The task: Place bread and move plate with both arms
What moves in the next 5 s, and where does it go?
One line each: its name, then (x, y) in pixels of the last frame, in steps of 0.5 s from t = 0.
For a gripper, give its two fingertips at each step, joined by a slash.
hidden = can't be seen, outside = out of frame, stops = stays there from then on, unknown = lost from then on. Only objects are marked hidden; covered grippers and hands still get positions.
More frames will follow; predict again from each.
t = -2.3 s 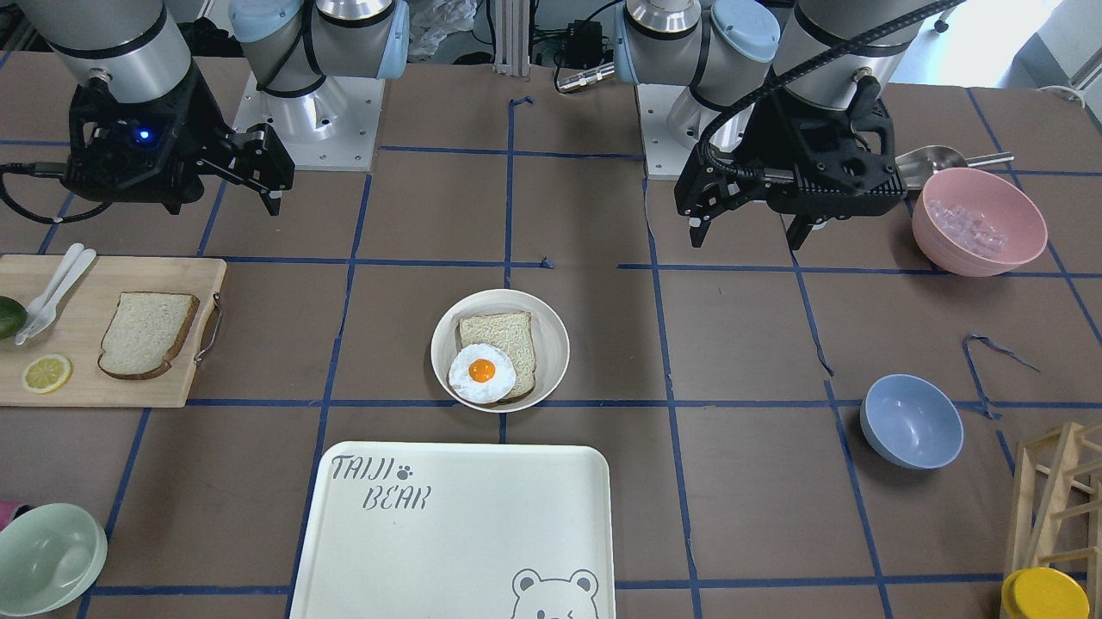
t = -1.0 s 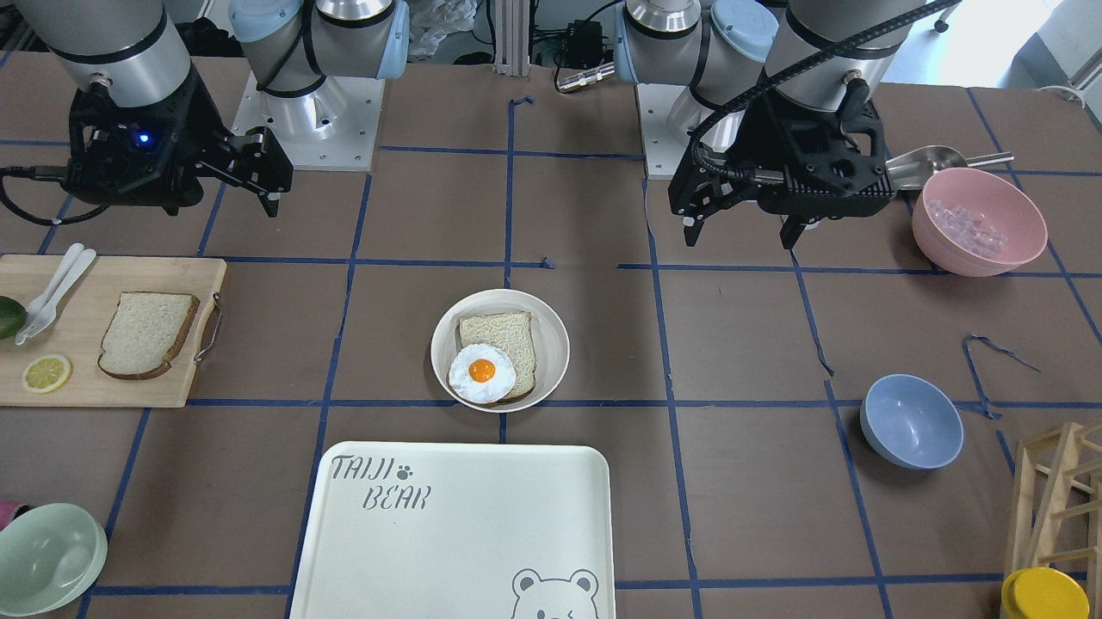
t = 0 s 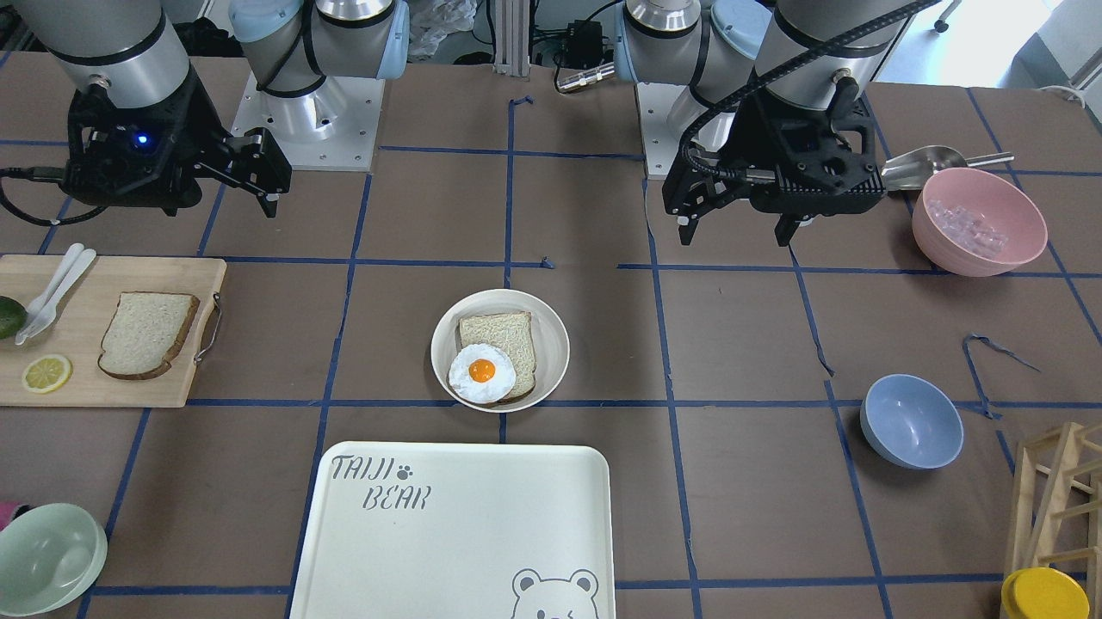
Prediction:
robot's right gripper: (270, 211)/(180, 210) (267, 211)/(176, 209) (244, 218)/(153, 213) (214, 249)/(130, 240) (175, 298)/(105, 283) (172, 329)/(125, 315) (177, 348)/(140, 336) (181, 357)/(149, 346) (176, 356)/(157, 350) (171, 348)/(164, 345) (155, 335)/(153, 334)

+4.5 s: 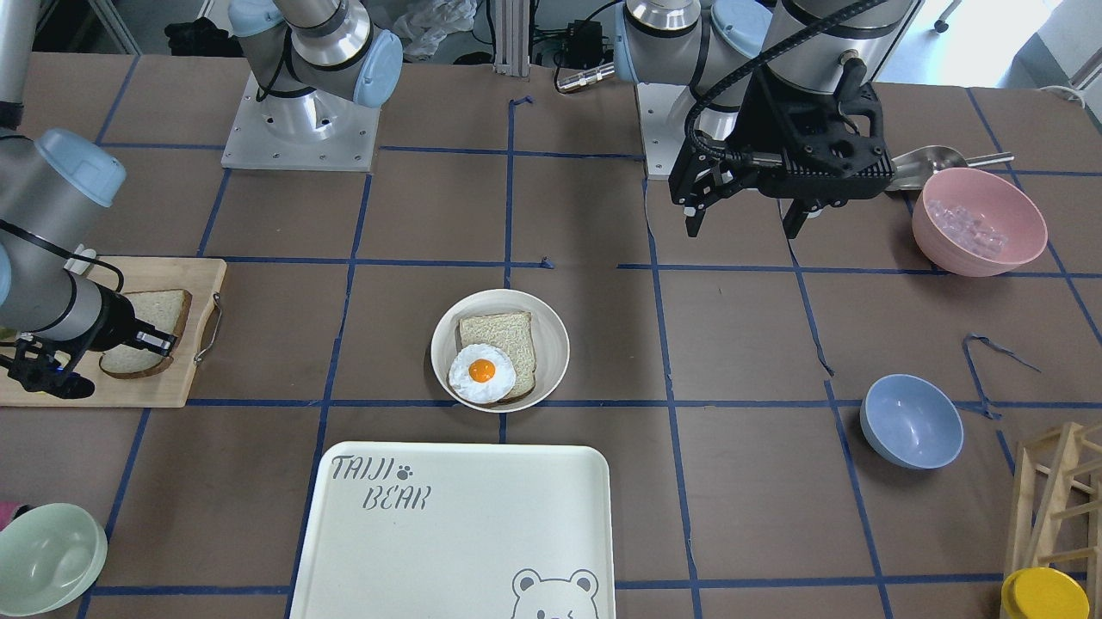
bread slice with dark crust: (145, 332) (152, 323) (160, 314) (193, 310) (304, 316) (415, 323) (476, 332) (489, 341) stops
robot's left gripper: (783, 229)/(695, 229) (783, 229)/(695, 229) (783, 229)/(695, 229) (783, 229)/(695, 229) (784, 229)/(696, 229) (783, 229)/(695, 229) (783, 229)/(695, 229) (783, 229)/(695, 229) (783, 230)/(695, 229) (781, 231)/(694, 230) (755, 262)/(674, 263)
robot's right gripper: (171, 347)/(165, 345) (154, 334)/(152, 333) (132, 320)/(131, 319) (212, 313)/(210, 312) (366, 305)/(364, 304) (452, 314)/(450, 313) (482, 330)/(481, 330) (490, 338)/(489, 337) (516, 336)/(507, 331) (521, 334)/(501, 325) (446, 338)/(376, 318)

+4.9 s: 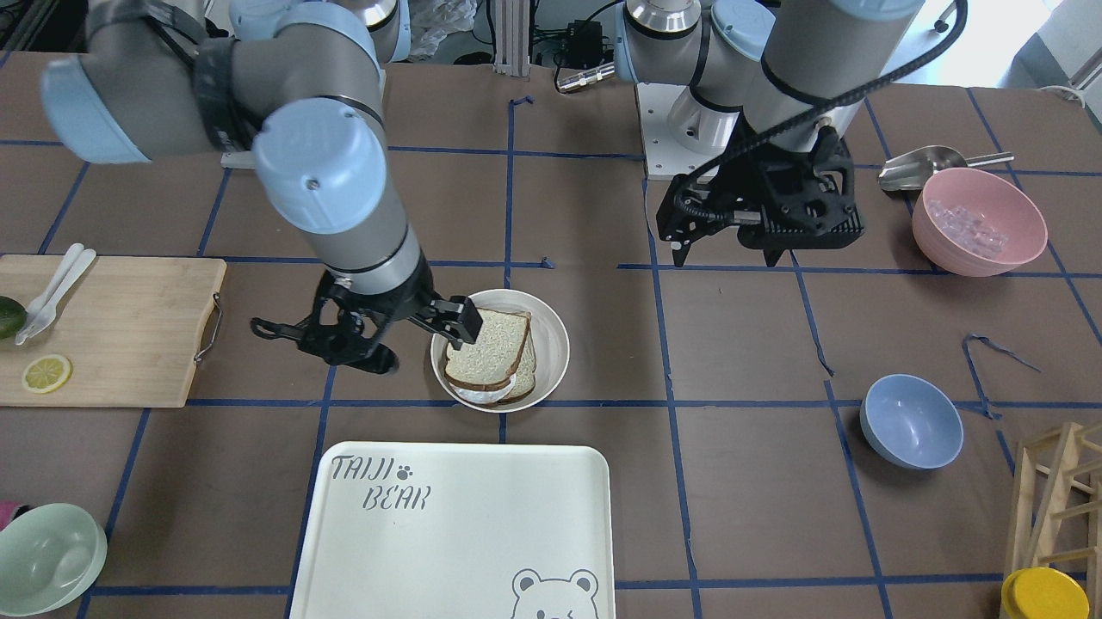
bread slice with dark crust: (487, 347) (487, 347) (487, 347) (487, 347) (487, 347) (479, 358) (469, 371) (454, 431) (440, 494) (432, 531) (432, 541)
round white plate: (499, 349) (499, 349) (499, 349) (499, 349) (499, 349) (492, 358) (484, 369) (471, 430) (458, 493) (450, 530) (449, 536)
pale bread slice: (498, 354) (498, 354) (498, 354) (498, 354) (498, 354) (491, 363) (484, 373) (472, 436) (459, 501) (452, 538) (451, 546)
fried egg: (482, 373) (482, 373) (482, 373) (482, 373) (482, 373) (476, 384) (469, 397) (454, 462) (440, 530) (432, 569) (431, 576)
robot's left gripper: (763, 254)/(680, 255) (665, 309)/(597, 311) (619, 328)/(560, 335) (595, 333)/(543, 342) (575, 342)/(550, 346) (550, 342)/(547, 342) (551, 348)/(548, 348) (550, 389)/(547, 389) (538, 470)/(535, 470) (531, 524)/(528, 524) (531, 529)/(527, 530)
robot's right gripper: (459, 339)/(392, 320) (332, 310)/(250, 298) (280, 279)/(193, 268) (291, 253)/(204, 245) (294, 242)/(207, 235) (296, 234)/(210, 226) stops

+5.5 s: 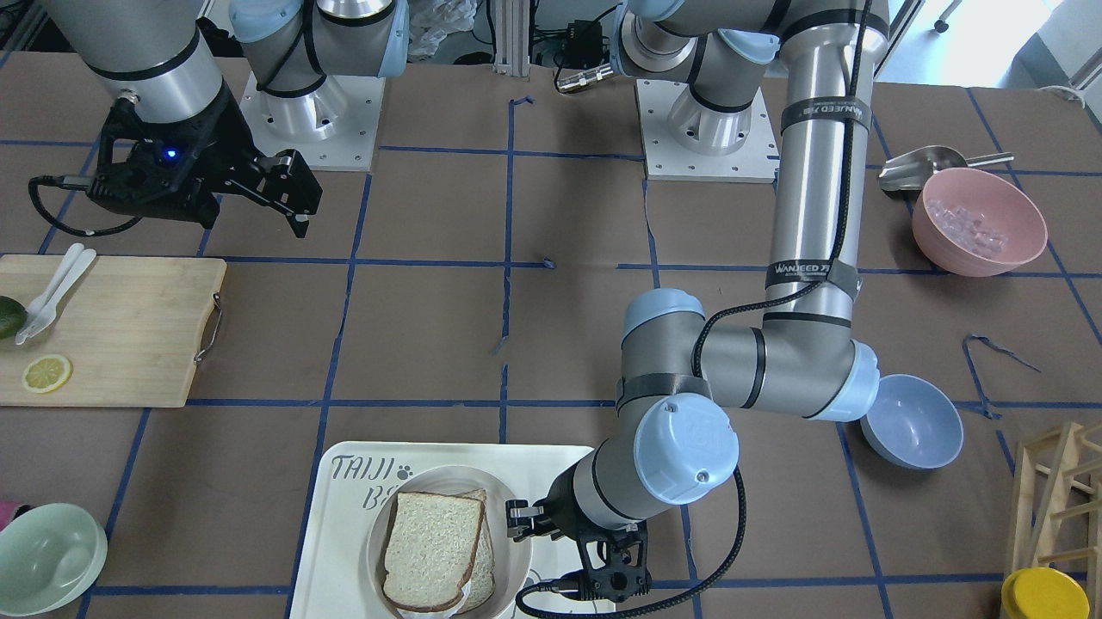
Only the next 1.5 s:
robot's left gripper: (572, 519)/(527, 519) (693, 393)/(606, 384) (779, 237)/(690, 231) (782, 253)/(695, 248)

